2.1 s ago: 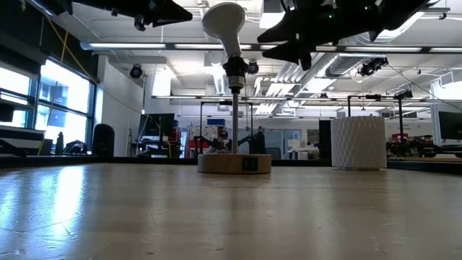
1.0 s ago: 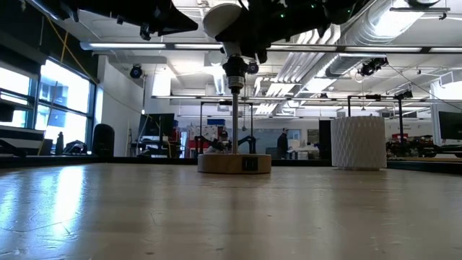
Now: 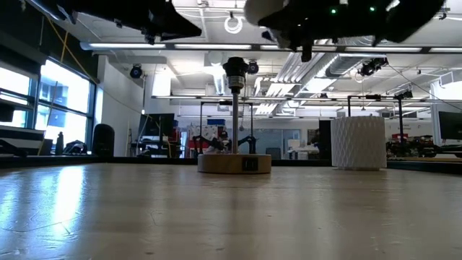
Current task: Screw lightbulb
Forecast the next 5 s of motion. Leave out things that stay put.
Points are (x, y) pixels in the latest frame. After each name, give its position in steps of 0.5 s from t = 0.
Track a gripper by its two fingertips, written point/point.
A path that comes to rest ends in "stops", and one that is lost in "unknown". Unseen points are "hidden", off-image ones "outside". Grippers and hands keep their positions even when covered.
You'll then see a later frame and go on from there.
white lightbulb: (269, 14) (287, 1) hidden hidden hidden hidden hidden hidden hidden (246, 7) (236, 19)
robot's left gripper: (201, 33)/(201, 33) (242, 31)/(242, 31) (268, 24)/(275, 21) (281, 3)/outside outside outside outside (263, 15)/(265, 9) (254, 28)/(256, 22) (246, 62)/(251, 55) (220, 74)/(227, 70)
robot's right gripper: (259, 25)/(261, 34) outside outside outside outside outside outside outside/(248, 1) outside outside/(242, 2) (222, 36)/(224, 44)

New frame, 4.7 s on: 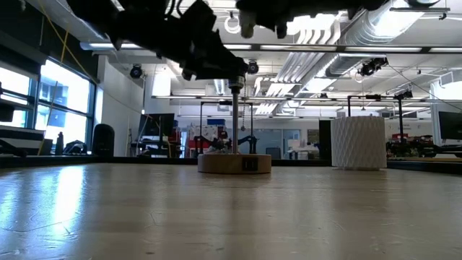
white lightbulb: (246, 7) (231, 24) (231, 27) (233, 27) (233, 28) (233, 28) (230, 28) (228, 27) (227, 27) (233, 27) (233, 27)
robot's left gripper: (236, 77)/(243, 71) (209, 65)/(216, 61) outside (229, 8)/(231, 4) (235, 18)/(236, 15) (230, 12)/(232, 9) (225, 6)/(227, 3) (220, 1)/outside (189, 14)/(191, 12) (211, 23)/(213, 21) (205, 15)/(207, 12)
robot's right gripper: (239, 7)/(240, 16) (221, 40)/(223, 47) (222, 45)/(225, 51) (223, 47)/(225, 53) (227, 43)/(230, 52) (246, 37)/(250, 46) (249, 42)/(255, 49) (250, 43)/(255, 49) (250, 35)/(250, 45) (230, 42)/(231, 52) (230, 43)/(231, 53)

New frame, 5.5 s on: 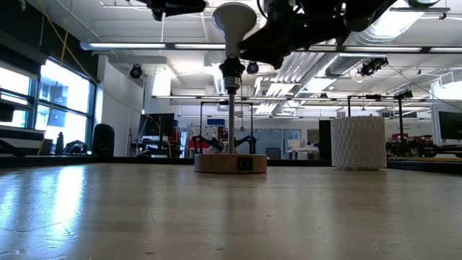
robot's left gripper: (203, 9)/(205, 6) (208, 4)/(210, 1) (208, 18)/(210, 16) (210, 6)/(212, 4) (209, 20)/(212, 18) (207, 21)/(209, 20) (207, 22)/(209, 21) (207, 22)/(209, 20) (206, 25)/(208, 23) (206, 24)/(208, 22) (207, 20)/(209, 18)
robot's right gripper: (240, 48)/(241, 57) (258, 29)/(263, 36) (257, 6)/(260, 18) (259, 23)/(265, 31) (260, 9)/(263, 21) (269, 30)/(273, 38) (246, 50)/(250, 56) (225, 48)/(231, 54) (227, 44)/(231, 49) (228, 46)/(232, 53) (229, 52)/(233, 58)

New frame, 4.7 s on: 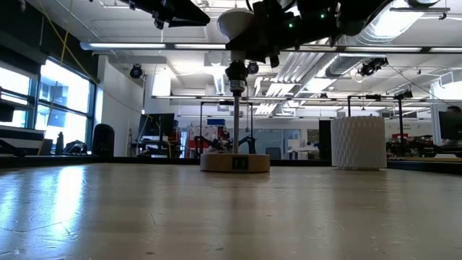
robot's left gripper: (206, 23)/(209, 21) (207, 20)/(209, 18) (207, 20)/(209, 18) (213, 11)/(214, 9) (216, 13)/(216, 13) (217, 24)/(217, 24) (210, 16)/(210, 16) (216, 22)/(216, 22) (212, 26)/(212, 26) (217, 21)/(217, 21) (212, 35)/(212, 35)
robot's right gripper: (228, 50)/(232, 55) (228, 53)/(234, 61) (239, 49)/(244, 56) (268, 45)/(276, 50) (263, 28)/(263, 28) (258, 16)/(258, 17) (264, 20)/(264, 21) (258, 27)/(258, 27) (263, 16)/(263, 16) (260, 28)/(260, 28) (258, 6)/(258, 7)

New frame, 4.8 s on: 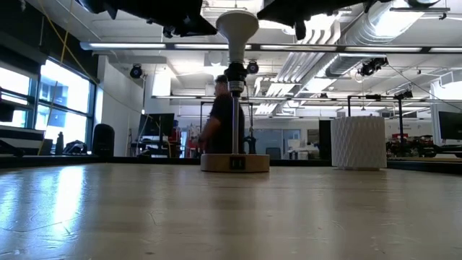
robot's left gripper: (216, 32)/(216, 32) (213, 22)/(213, 22) (215, 36)/(215, 36) (211, 23)/(211, 23) (217, 29)/(217, 29) (210, 26)/(210, 26) (217, 26)/(217, 26) (210, 31)/(210, 31) (217, 23)/(217, 23) (212, 33)/(212, 33) (219, 11)/(219, 11)
robot's right gripper: (259, 18)/(259, 18) (266, 29)/(266, 30) (260, 21)/(260, 21) (271, 30)/(271, 30) (261, 26)/(261, 26) (264, 23)/(264, 23) (260, 28)/(260, 29) (261, 17)/(261, 17) (259, 27)/(259, 27) (259, 4)/(259, 5) (265, 30)/(266, 30)

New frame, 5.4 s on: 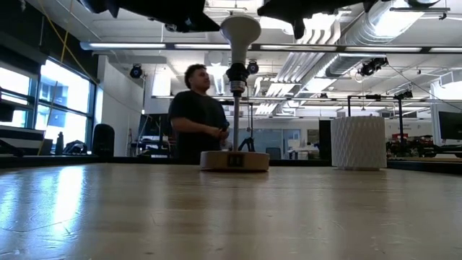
robot's left gripper: (219, 28)/(219, 28) (212, 25)/(212, 25) (215, 29)/(215, 29) (211, 23)/(211, 23) (214, 36)/(215, 36) (208, 26)/(208, 26) (212, 14)/(212, 14) (210, 39)/(210, 39) (217, 26)/(217, 26) (209, 44)/(209, 44) (209, 24)/(209, 24)
robot's right gripper: (259, 14)/(259, 14) (267, 31)/(267, 31) (256, 14)/(256, 15) (266, 28)/(266, 28) (252, 10)/(252, 10) (269, 37)/(269, 38) (265, 41)/(265, 41) (258, 6)/(258, 6) (258, 31)/(258, 31) (254, 4)/(254, 5) (258, 25)/(258, 26)

